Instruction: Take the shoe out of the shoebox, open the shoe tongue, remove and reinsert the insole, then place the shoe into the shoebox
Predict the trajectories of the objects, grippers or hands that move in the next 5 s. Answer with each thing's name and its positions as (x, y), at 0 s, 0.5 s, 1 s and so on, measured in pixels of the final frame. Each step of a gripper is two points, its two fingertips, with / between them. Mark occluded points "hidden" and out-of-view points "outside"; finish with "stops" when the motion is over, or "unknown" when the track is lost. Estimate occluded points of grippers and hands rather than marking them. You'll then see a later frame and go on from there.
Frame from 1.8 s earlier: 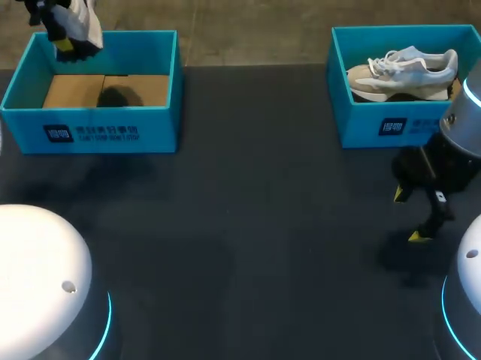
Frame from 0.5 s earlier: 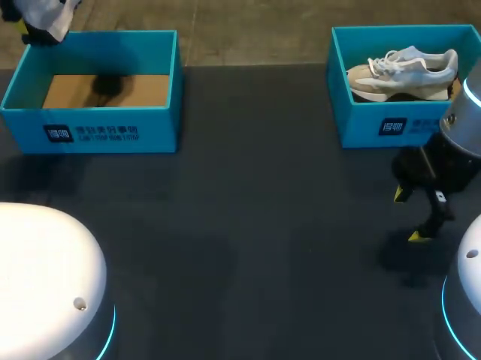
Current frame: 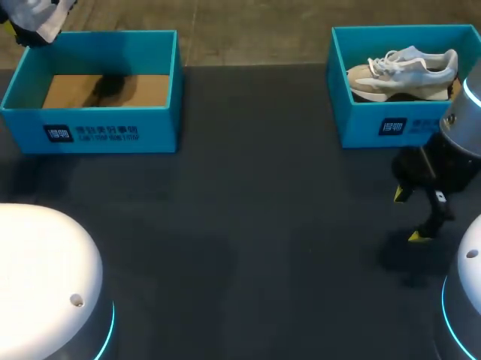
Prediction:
white sneaker with black logo: (45, 9) (46, 11) (53, 17) (65, 29) (74, 44) (85, 59) (95, 71) (96, 79) (95, 86) (93, 92) (94, 96)
robot's left gripper: (16, 28)/(11, 32) (12, 31)/(6, 35) outside outside (9, 52)/(3, 52) (25, 64)/(18, 64) (36, 74)/(30, 74) (38, 82)/(31, 81) (30, 86)/(24, 85) (32, 97)/(25, 96) (33, 100)/(26, 99)

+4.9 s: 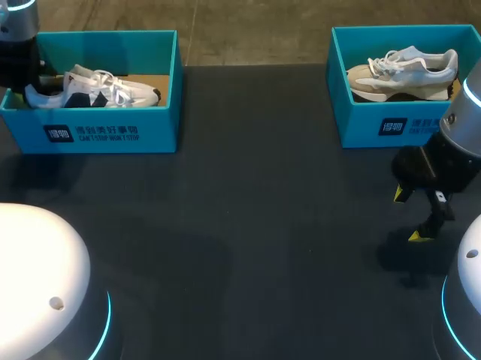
white sneaker with black logo: (94, 96) (96, 98) (98, 100) (101, 102) (101, 104) stops
robot's left gripper: (33, 101)/(26, 100) (39, 100)/(33, 99) (42, 108)/(36, 107) (44, 110)/(38, 110) (46, 112)/(40, 111) (62, 110)/(32, 108) (61, 91)/(25, 92) (50, 78)/(12, 81) (35, 68)/outside (28, 72)/outside (28, 72)/outside
robot's right gripper: (413, 239)/(400, 204) (413, 239)/(400, 204) (413, 239)/(400, 204) (413, 239)/(400, 204) (413, 239)/(400, 204) (413, 239)/(400, 204) (413, 239)/(400, 204) (413, 239)/(400, 204) (413, 239)/(400, 204) (413, 239)/(400, 204) (416, 191)/(420, 159)

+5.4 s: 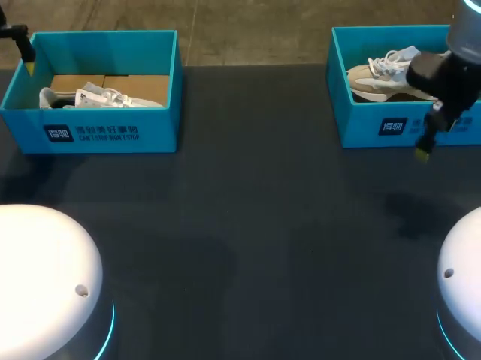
robot's right gripper: (421, 158)/(441, 133) (423, 153)/(445, 131) (430, 128)/(464, 113) (418, 104)/(453, 93) (416, 102)/(452, 91) (421, 83)/(459, 72) (421, 71)/(457, 63) (427, 63)/(465, 55) (429, 58)/(465, 52) (434, 60)/(467, 54) (441, 61)/(464, 57)

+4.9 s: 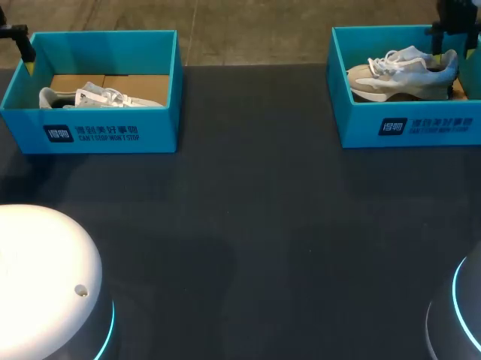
beige and white sneaker: (404, 76) (404, 76) (404, 76) (404, 76) (404, 76) (402, 75) (402, 67) (412, 48) (418, 26) (422, 4) (407, 2)
robot's right gripper: (441, 62)/(464, 57) (443, 66)/(464, 62) (442, 72)/(464, 68) (440, 78)/(460, 74) (442, 80)/(458, 78) (444, 82)/(457, 80) (448, 73)/(454, 72) (465, 50)/(472, 49) outside outside (478, 8)/outside

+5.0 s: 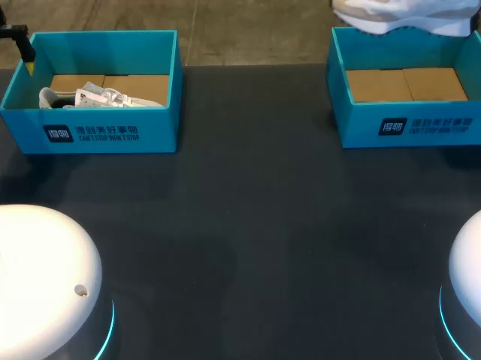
beige and white sneaker: (407, 2) (380, 37) (371, 55) (341, 98) (305, 140) (304, 142) (282, 176) (266, 207) (264, 230) (263, 248) (262, 252)
robot's right gripper: (478, 8)/outside (453, 46)/(462, 45) (447, 63)/(456, 62) (416, 102)/(425, 102) (382, 147)/(391, 147) (384, 148)/(393, 148) (357, 186)/(366, 186) (338, 213)/(346, 213) (337, 232)/(345, 232) (331, 248)/(339, 249) (331, 254)/(339, 254)

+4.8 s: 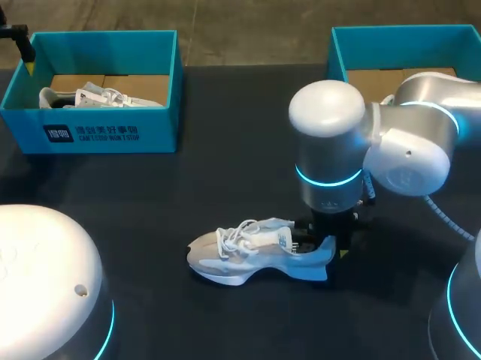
robot's right gripper: (331, 253)/(339, 253) (332, 254)/(339, 254) (320, 253)/(342, 254) (307, 239)/(352, 240) (322, 228)/(366, 220) (345, 232)/(380, 215) (353, 228)/(381, 211) (370, 242)/(380, 214) (383, 250)/(390, 219) (383, 259)/(390, 226) (385, 267)/(389, 233)

